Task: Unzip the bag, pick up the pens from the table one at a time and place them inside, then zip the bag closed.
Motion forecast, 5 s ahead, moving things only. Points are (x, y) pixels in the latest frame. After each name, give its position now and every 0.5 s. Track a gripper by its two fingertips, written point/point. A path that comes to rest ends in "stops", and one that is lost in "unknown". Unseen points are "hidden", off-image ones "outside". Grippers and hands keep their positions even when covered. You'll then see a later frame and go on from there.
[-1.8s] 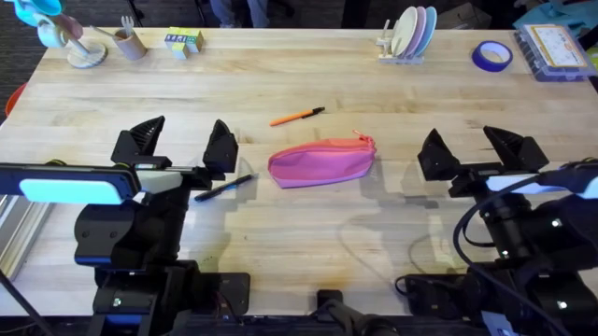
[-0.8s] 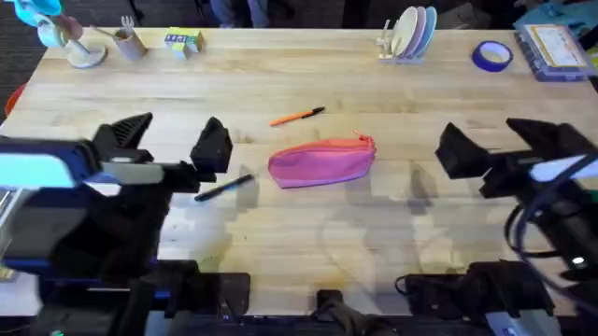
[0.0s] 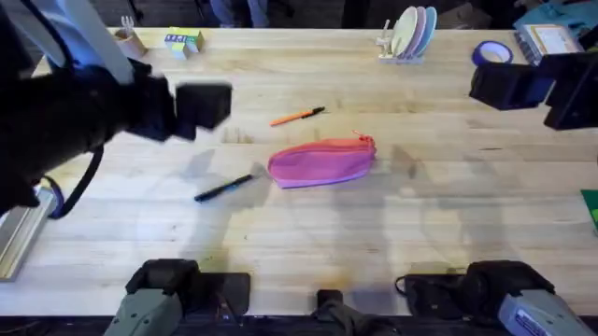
robot's left gripper: (151, 64)/(215, 81) (197, 84)/(234, 140) (233, 114)/(248, 172) (250, 122)/(260, 174) (267, 132)/(272, 172) (287, 134)/(288, 172) (286, 156)/(286, 156) stops
robot's right gripper: (481, 70)/(548, 67) (482, 68)/(549, 65) (482, 68)/(549, 65) (482, 68)/(549, 65) (482, 68)/(550, 64) (482, 68)/(550, 64) (482, 68)/(550, 64) (477, 75)/(542, 72) (437, 79)/(490, 73) (393, 74)/(441, 67) (387, 82)/(434, 82)

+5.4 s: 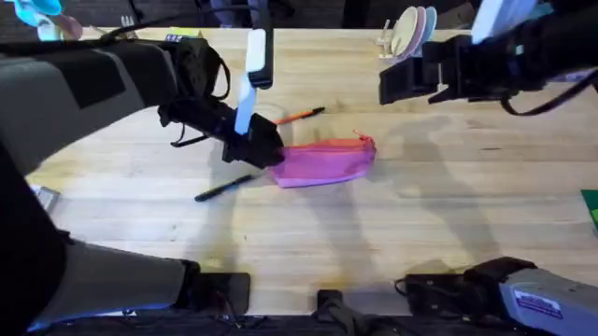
robot's right gripper: (383, 96)/(429, 96) (361, 116)/(403, 114) (350, 127)/(389, 123) (342, 135)/(379, 128) (347, 137)/(367, 132) (358, 138)/(358, 138) (356, 132)/(356, 132) (344, 133)/(345, 133) (311, 138)/(312, 138) (279, 135)/(280, 135) (266, 136)/(266, 136)

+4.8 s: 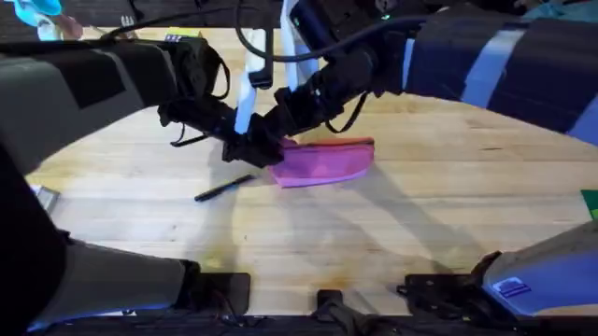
robot's left gripper: (286, 155)/(286, 155) (285, 155)/(285, 155) (285, 155)/(285, 155) (285, 155)/(285, 155) (283, 136)/(284, 174) (276, 124)/(278, 165) (254, 101)/(263, 154) stops
robot's right gripper: (269, 135)/(269, 135) (265, 137)/(265, 137) (290, 138)/(327, 121) (325, 124)/(364, 100) (332, 128)/(371, 102) (340, 140)/(373, 105) (343, 132)/(357, 79) (357, 144)/(356, 89) (349, 126)/(349, 126) (337, 141)/(337, 141) (332, 150)/(332, 150)

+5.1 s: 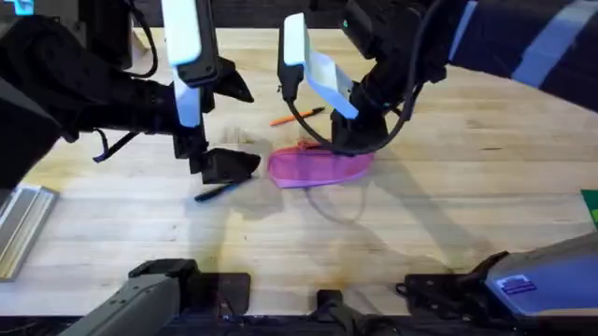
robot's right gripper: (330, 149)/(330, 149) (323, 150)/(323, 150) (323, 156)/(323, 147) (324, 171)/(321, 133) (323, 168)/(322, 129) (333, 158)/(332, 109) (341, 163)/(341, 113) (344, 167)/(343, 116) (351, 152)/(351, 152) (341, 155)/(341, 155) (331, 153)/(331, 153)

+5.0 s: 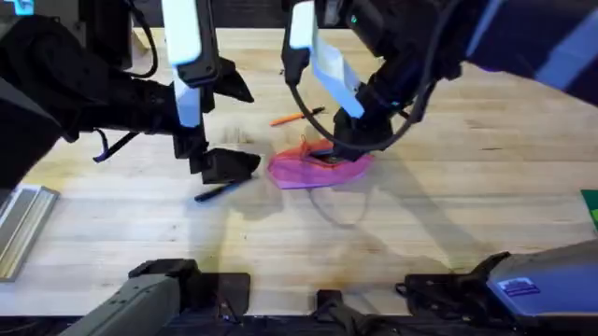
robot's left gripper: (254, 101)/(262, 154) (254, 101)/(262, 154) (254, 101)/(263, 154) (253, 101)/(262, 154) (253, 101)/(262, 154) (253, 101)/(262, 154) (253, 101)/(262, 154) (241, 121)/(249, 172) (213, 137)/(228, 185) (209, 138)/(228, 183) (216, 148)/(233, 187)
robot's right gripper: (331, 153)/(331, 153) (324, 156)/(324, 156) (319, 156)/(319, 156) (312, 175)/(318, 141) (314, 170)/(320, 135) (318, 156)/(325, 115) (318, 145)/(327, 99) (324, 137)/(339, 93) (324, 136)/(339, 92) (324, 136)/(339, 92) (328, 128)/(345, 80)

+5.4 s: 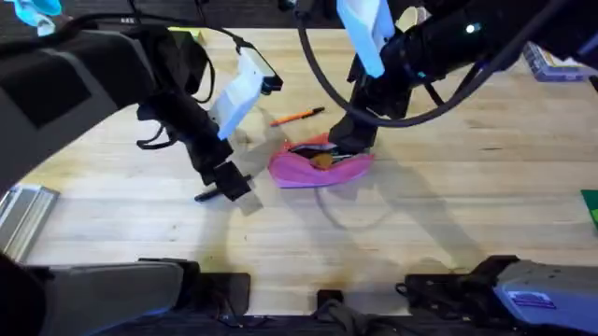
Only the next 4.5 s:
black and blue pen: (224, 188) (224, 188) (224, 188) (224, 188) (224, 188) (224, 188) (224, 183) (224, 181) (230, 151) (240, 109)
robot's left gripper: (230, 156)/(245, 188) (240, 156)/(251, 190) (239, 172)/(248, 206) (241, 166)/(250, 201) (245, 164)/(256, 200) (246, 166)/(259, 201) (251, 173)/(258, 191) (256, 177)/(256, 177) (262, 145)/(262, 145) (271, 98)/(271, 98)
robot's right gripper: (328, 127)/(345, 79) (330, 125)/(348, 78) (336, 114)/(360, 72) (335, 113)/(360, 71) (335, 113)/(360, 71) (335, 113)/(360, 71) (335, 113)/(360, 71) (336, 113)/(360, 70) (358, 112)/(387, 61) (385, 123)/(419, 64)

